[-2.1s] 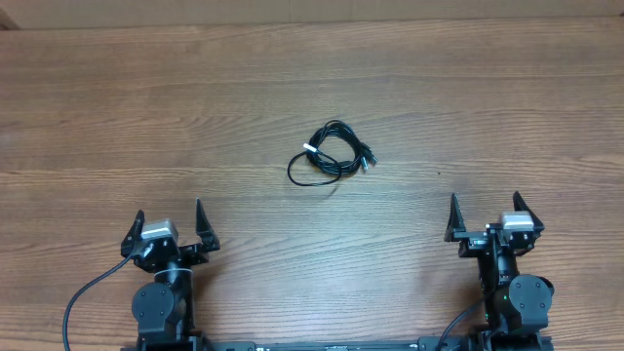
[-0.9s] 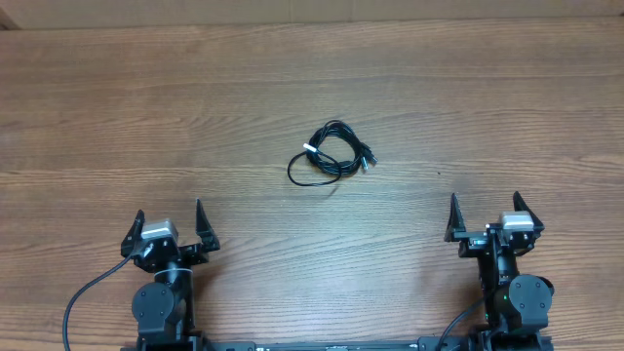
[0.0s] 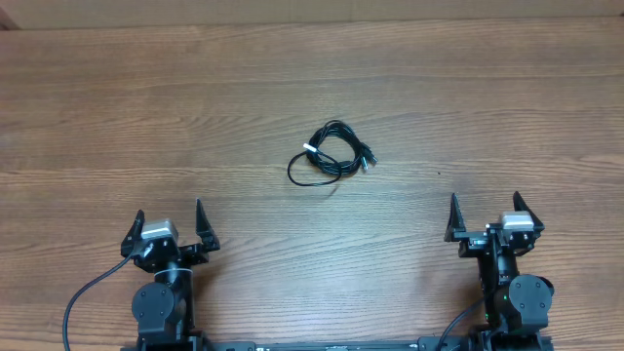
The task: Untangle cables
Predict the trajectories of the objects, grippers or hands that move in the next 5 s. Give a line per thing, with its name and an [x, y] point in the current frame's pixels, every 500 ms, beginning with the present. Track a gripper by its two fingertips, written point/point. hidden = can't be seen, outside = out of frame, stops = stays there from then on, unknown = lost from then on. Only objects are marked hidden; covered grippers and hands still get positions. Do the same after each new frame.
black cable with silver plugs: [330, 156] [330, 156] [330, 156] [330, 156] [330, 156] [329, 157] [328, 159] [328, 158] [320, 152] [296, 131] [313, 115]
black USB cable bundle: [339, 150] [339, 150] [339, 150] [339, 150] [339, 150] [339, 150] [339, 150] [339, 152] [329, 159] [296, 147] [315, 130]
robot's left gripper: [144, 213]/[197, 202] [144, 213]/[197, 202] [148, 211]/[200, 202] [186, 154]/[237, 160] [284, 128]/[331, 144] [285, 165]/[326, 179] [309, 175]/[332, 204] [331, 193]/[333, 195] [320, 115]/[320, 115] [300, 28]/[300, 28] [312, 7]/[312, 7]
robot's right gripper: [455, 196]/[509, 194] [454, 196]/[509, 194] [420, 211]/[459, 198] [430, 171]/[472, 175] [418, 169]/[458, 183] [432, 168]/[476, 183] [432, 168]/[476, 183] [432, 169]/[476, 185] [453, 174]/[457, 176] [404, 139]/[439, 143] [309, 159]/[338, 137]

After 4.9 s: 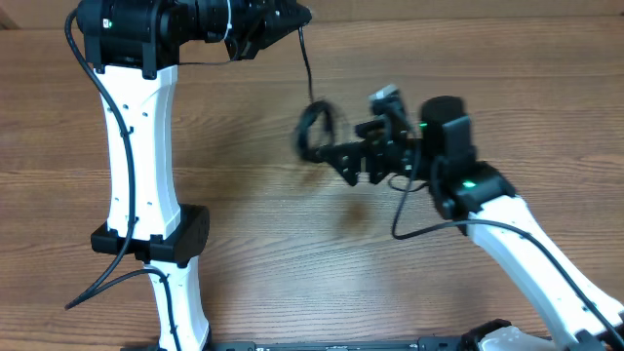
black cable with silver plugs: [315, 117] [304, 107] [322, 105] [329, 82] [319, 95] [313, 102] [315, 98] [317, 94] [334, 95] [388, 94] [524, 155]
black USB cable bundle: [318, 132] [302, 122] [322, 123] [329, 94] [317, 110] [309, 120] [312, 114] [315, 108] [337, 114] [412, 109] [564, 153]
robot's left gripper: [308, 14]/[308, 14] outside outside outside outside outside outside outside outside outside outside
robot's right gripper: [324, 151]/[355, 132] [294, 166]/[325, 143] [306, 148]/[342, 128] [331, 113]/[376, 101] [334, 107]/[377, 99] [334, 102]/[377, 93] [335, 106]/[378, 98] [336, 111]/[378, 105] [348, 115]/[361, 113] [454, 77]/[454, 77] [557, 90]/[557, 90]

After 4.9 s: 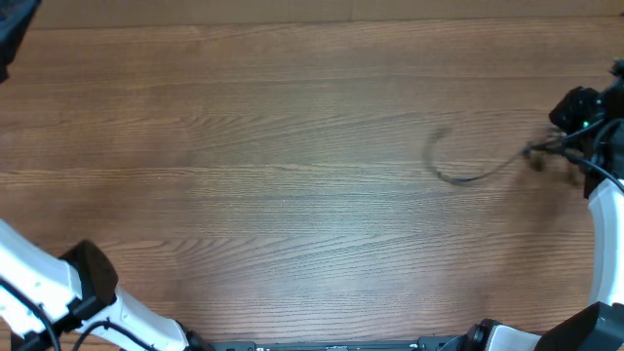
black cable with silver plugs: [536, 158] [477, 144] [418, 130] [366, 131] [320, 112] [261, 87] [215, 84] [226, 109] [254, 117] [263, 105] [268, 88]
black USB cable bundle: [577, 156] [509, 140] [441, 124] [385, 121] [331, 102] [250, 89] [197, 93] [212, 118] [248, 121] [269, 115] [287, 107]
robot's left gripper: outside outside [252, 27]/[298, 56] [356, 68]/[378, 104] [340, 57]/[340, 57] [230, 5]/[230, 5] [169, 17]/[169, 17] [203, 39]/[204, 38] [227, 42]/[227, 42] [229, 42]/[229, 42] [234, 36]/[234, 35]
robot's right gripper: [569, 94]/[569, 94] [408, 89]/[408, 89] [404, 67]/[404, 67] [407, 67]/[407, 67] [410, 63]/[462, 56] [383, 59]/[429, 71] [334, 57]/[373, 72] [325, 62]/[368, 75] [300, 81]/[338, 90] [269, 97]/[308, 100] [288, 113]/[289, 113]

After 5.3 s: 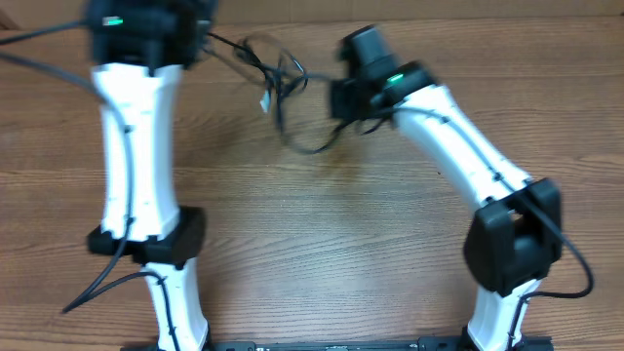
black cable with silver plugs: [271, 78] [257, 78] [264, 95] [288, 113] [288, 138] [288, 138] [288, 138] [288, 138] [290, 130] stops
black USB cable bundle: [297, 102] [393, 97] [413, 106] [407, 126] [403, 162] [404, 164] [404, 164] [399, 144] [452, 60] [456, 51] [437, 74]
robot's left gripper: [175, 24]/[175, 24] [79, 36]/[80, 36] outside [214, 7]/outside [227, 3]/outside [224, 23]/[291, 20] [223, 27]/[290, 24] [222, 28]/[289, 25] [233, 26]/[299, 30] [361, 60]/[382, 92] [384, 36]/[393, 72]
robot's right gripper: [351, 101]/[351, 101] [452, 87]/[452, 87] [439, 19]/[439, 19] [392, 26]/[450, 25] [376, 65]/[427, 63] [381, 120]/[420, 105] [401, 129]/[432, 119] [412, 116]/[412, 116] outside outside outside

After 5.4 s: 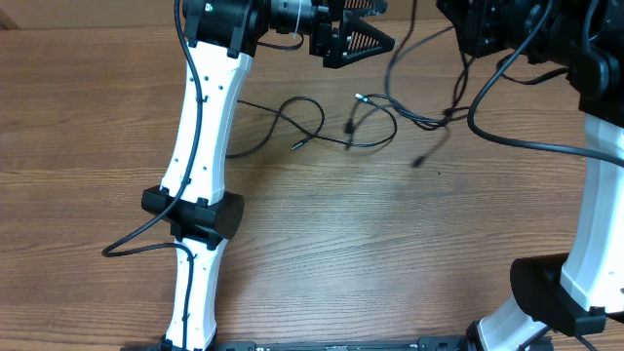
black cable with silver plugs: [291, 127] [291, 127] [291, 127] [291, 127] [291, 127] [291, 127] [291, 127] [291, 127] [287, 118] [280, 113] [275, 110]
black USB cable bundle: [421, 93] [419, 93] [417, 94] [417, 109] [430, 156] [433, 157] [432, 158] [428, 160] [414, 142] [406, 132] [400, 127]
robot's left gripper: [386, 7]/[393, 41] [396, 9]/[404, 39] [420, 10]/[429, 44] [408, 20]/[408, 20] [334, 5]/[334, 5] [339, 14]/[339, 14] [333, 25]/[333, 25] [332, 28]/[332, 28] [332, 31]/[332, 31] [327, 29]/[338, 31] [387, 28]/[400, 63]
robot's right gripper: [441, 2]/[441, 2] [438, 4]/[438, 4] [432, 8]/[433, 8] [438, 12]/[439, 12] [424, 14]/[457, 7] [395, 103]/[429, 113] [460, 99]/[486, 124] [460, 152]/[474, 177] [452, 153]/[452, 153] [396, 60]/[396, 60] [397, 69]/[397, 69]

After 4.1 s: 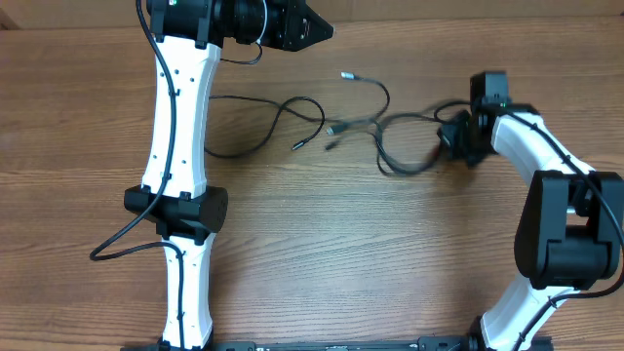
black cable with silver plugs: [287, 117] [279, 112] stops
black USB cable bundle: [411, 139] [405, 131] [399, 127] [391, 126] [372, 120] [327, 91] [294, 75] [286, 80] [273, 83] [242, 76] [240, 70]
robot's left gripper: [332, 31]/[332, 31] [325, 28]/[344, 33] [392, 23]/[406, 61] outside/[403, 35] [396, 6]/[397, 6] outside outside outside outside outside outside
robot's right gripper: [445, 143]/[445, 143] [392, 57]/[392, 57] [398, 67]/[398, 67] [409, 63]/[409, 63] [371, 85]/[371, 85] [363, 87]/[417, 67] [338, 63]/[389, 63] [323, 58]/[369, 67] [301, 65]/[346, 66] [287, 70]/[320, 52] [247, 101]/[275, 69]

